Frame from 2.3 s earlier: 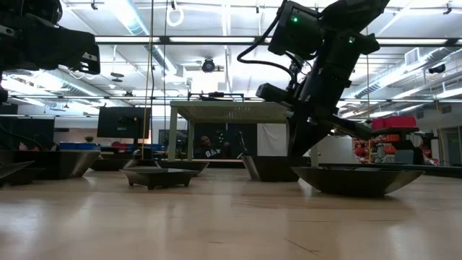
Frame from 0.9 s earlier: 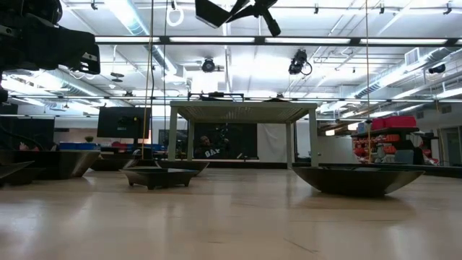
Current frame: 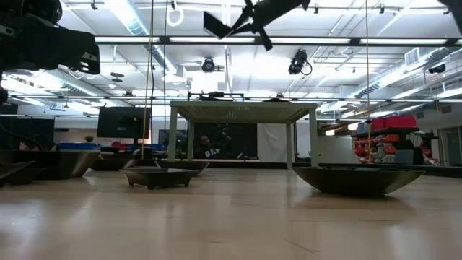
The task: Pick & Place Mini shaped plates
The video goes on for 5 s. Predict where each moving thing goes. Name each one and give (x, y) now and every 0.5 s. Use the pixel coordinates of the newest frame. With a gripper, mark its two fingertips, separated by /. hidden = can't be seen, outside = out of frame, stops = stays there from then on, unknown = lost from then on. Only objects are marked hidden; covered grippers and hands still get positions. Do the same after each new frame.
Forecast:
black square bowl: (217, 26) (215, 73) (216, 85) (216, 95) (217, 101) stops
robot's right gripper: (228, 34)/(228, 34) (224, 77)/(224, 77) (226, 89)/(226, 89) (226, 90)/(227, 91) (223, 87)/(230, 94) (223, 72)/(232, 82) (247, 69)/(253, 78) (282, 76)/(285, 88) (310, 87)/(307, 99) (352, 138)/(344, 148) (355, 163)/(345, 167)

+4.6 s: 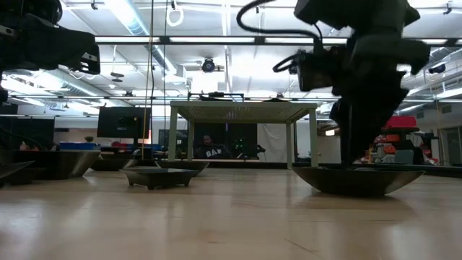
black oval dish: (358, 181) (358, 181) (360, 181) (365, 183) (353, 166) (310, 110) (259, 53) (255, 59) (266, 75) (265, 92) (265, 99)
robot's right gripper: (355, 155)/(346, 162) (360, 174)/(349, 178) (361, 182)/(355, 185) (362, 172)/(359, 174) (355, 170)/(355, 171) (319, 109)/(319, 109) (272, 55)/(272, 55) (269, 65)/(269, 65) (279, 79)/(279, 79) (277, 98)/(277, 98) (277, 102)/(277, 102)

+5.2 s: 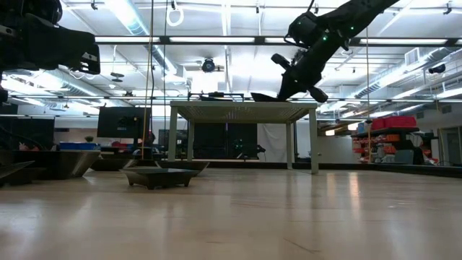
robot's right gripper: (277, 102)/(277, 102) (281, 100)/(281, 100) (281, 98)/(282, 99) (277, 94)/(283, 100) (275, 90)/(283, 98) (276, 92)/(284, 100) (277, 71)/(285, 80) (298, 54)/(301, 65) (331, 33)/(321, 51) outside/(442, 81) outside

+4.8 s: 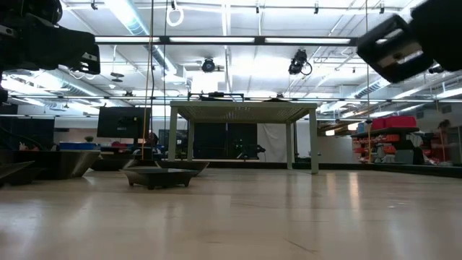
black footed square plate: hidden hidden hidden hidden hidden hidden hidden hidden (338, 65) (266, 40) (268, 61)
robot's right gripper: outside outside outside outside outside outside outside outside (331, 62)/(330, 63) (276, 42)/(276, 43) (273, 61)/(273, 61)

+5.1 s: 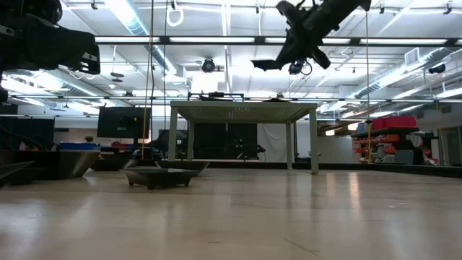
black footed square plate: (268, 65) (270, 83) (274, 92) (276, 95) (274, 97) (274, 100) stops
robot's right gripper: (274, 65)/(275, 65) (278, 83)/(278, 83) (279, 93)/(279, 93) (282, 96)/(282, 96) (279, 98)/(280, 98) (279, 95)/(282, 100) (278, 66)/(281, 75) (269, 43)/(269, 54) (272, 13)/(267, 28) (261, 10)/(259, 19) (292, 14)/(291, 14)

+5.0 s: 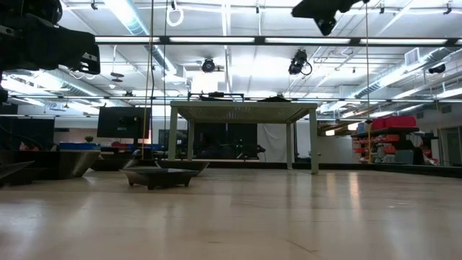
robot's right gripper: (292, 14)/(291, 14) (331, 5)/(330, 6) (365, 12)/(365, 12) outside outside outside outside outside outside outside outside

